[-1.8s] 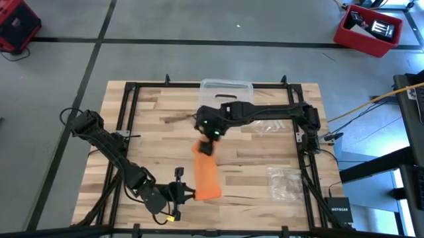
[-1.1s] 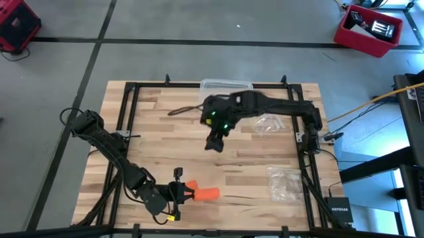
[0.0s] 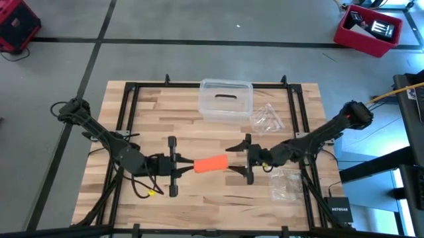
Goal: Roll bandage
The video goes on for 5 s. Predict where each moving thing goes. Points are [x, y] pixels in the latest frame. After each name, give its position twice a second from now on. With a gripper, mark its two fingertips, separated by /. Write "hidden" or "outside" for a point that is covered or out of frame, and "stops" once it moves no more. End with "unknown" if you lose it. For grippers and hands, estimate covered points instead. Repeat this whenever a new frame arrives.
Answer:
orange bandage: [211, 164] [211, 165] [212, 165] [214, 167] [215, 173] [212, 175] [206, 171] [205, 170] [206, 169] [207, 171] [206, 178]
robot's left gripper: [201, 164]/[201, 165] [201, 163]/[201, 164] [201, 162]/[201, 163] [203, 155]/[204, 156] [203, 154]/[203, 155] [201, 161]/[202, 162] [198, 180]/[198, 180] [196, 184]/[196, 185] [197, 183]/[197, 184] stops
robot's right gripper: [225, 167]/[226, 151] [214, 171]/[213, 155] [207, 171]/[207, 168] [213, 188]/[213, 188] [216, 207]/[216, 207] [209, 191]/[209, 191] [197, 151]/[198, 151] [197, 147]/[198, 145] [205, 164]/[205, 153] [202, 164]/[204, 152] [203, 163]/[208, 154]

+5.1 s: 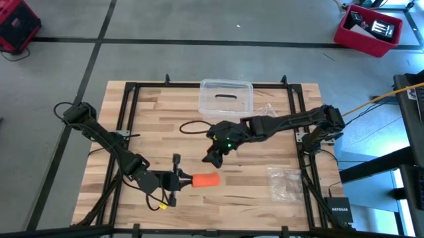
orange bandage: [206, 180] [205, 177] [203, 174] [204, 173] [205, 169] [206, 166] [208, 165] stops
robot's left gripper: [197, 180]/[197, 181] [196, 178]/[196, 179] [194, 175]/[194, 176] [194, 174]/[194, 175] [196, 170]/[196, 171] [197, 165]/[197, 166] [199, 156]/[199, 157] [202, 159]/[202, 160] [201, 165]/[201, 166] [201, 169]/[201, 170] [200, 170]/[200, 171]
robot's right gripper: [203, 161]/[208, 153] [223, 169]/[223, 154] [221, 174]/[223, 159] [211, 176]/[211, 161] [209, 170]/[209, 162] [210, 169]/[210, 168] [215, 182]/[215, 182] [211, 185]/[211, 184] [209, 175]/[209, 175] [204, 161]/[204, 161] [207, 159]/[207, 157]

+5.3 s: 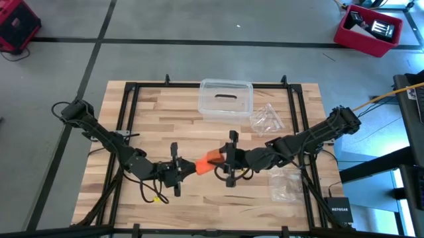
robot's right gripper: [207, 159]/[208, 151] [208, 162]/[210, 150] [210, 172]/[210, 156] [210, 170]/[210, 153] [215, 178]/[213, 161] [213, 176]/[210, 158] [203, 178]/[201, 161] [202, 174]/[201, 158] [202, 174]/[200, 157] [200, 178]/[197, 161] [205, 187]/[201, 170]

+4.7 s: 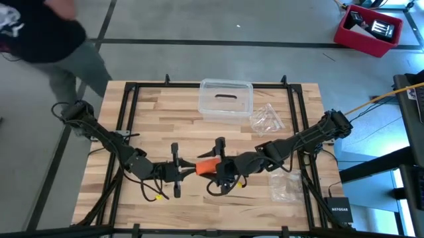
orange bandage: [209, 167] [209, 167] [209, 168] [209, 169] [207, 173] [203, 175] [196, 166] stops
clear plastic bag: [286, 184] [286, 184] [286, 184] [286, 184] [286, 184] [286, 184] [286, 184] [285, 184] [285, 183] [284, 182] [267, 179]
robot's left gripper: [201, 168]/[201, 169] [201, 168]/[201, 169] [201, 168]/[201, 169] [202, 167]/[202, 168] [194, 163]/[195, 168] [181, 172]/[181, 179] [183, 178]/[183, 185] [183, 178]/[183, 185] [182, 178]/[183, 185] [183, 177]/[184, 184] [184, 175]/[185, 181]
robot's right gripper: [199, 173]/[198, 156] [207, 183]/[205, 166] [204, 178]/[203, 162] [202, 171]/[201, 163] [204, 172]/[204, 167] [197, 178]/[197, 174] [191, 170]/[191, 166] [190, 173]/[191, 161] [234, 184]/[233, 170] [282, 200]/[281, 186] [276, 194]/[275, 189]

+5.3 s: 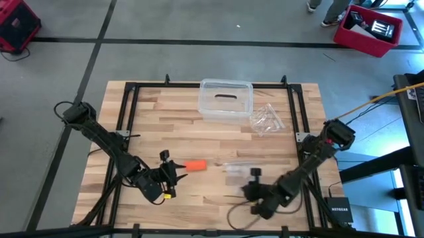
clear plastic bag: [242, 175] [227, 175] [231, 180] [233, 180] [233, 179] [232, 178] [231, 172] [225, 159] [221, 153] stops
robot's left gripper: [186, 168]/[187, 174] [197, 170]/[197, 177] [210, 167]/[209, 173] [219, 173]/[217, 179] [219, 170]/[217, 176] [220, 171]/[218, 178] [218, 173]/[218, 173] [206, 159]/[206, 159] stops
robot's right gripper: [242, 189]/[242, 188] [234, 183]/[234, 183] [244, 186]/[244, 186] [243, 184]/[243, 184] [243, 181]/[243, 181] [242, 179]/[242, 179] [239, 170]/[239, 168] [244, 158]/[244, 148] [213, 154]/[214, 145] [204, 160]/[204, 150] [207, 156]/[207, 155]

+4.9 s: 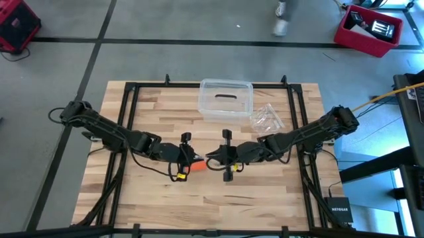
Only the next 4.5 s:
robot's left gripper: [203, 159]/[203, 159] [202, 151]/[201, 159] [204, 150]/[204, 157] [204, 153]/[204, 154] [203, 154]/[203, 155] [202, 153]/[202, 155] [189, 147]/[188, 155] [203, 153]/[203, 160] [205, 156]/[205, 156] [201, 158]/[201, 158]
robot's right gripper: [206, 156]/[206, 155] [212, 153]/[212, 153] [211, 153]/[211, 153] [210, 153]/[210, 153] [209, 152]/[209, 152] [210, 154]/[210, 154] [211, 159]/[211, 159] [215, 158]/[215, 158] [215, 160]/[215, 158] [217, 158]/[218, 151]

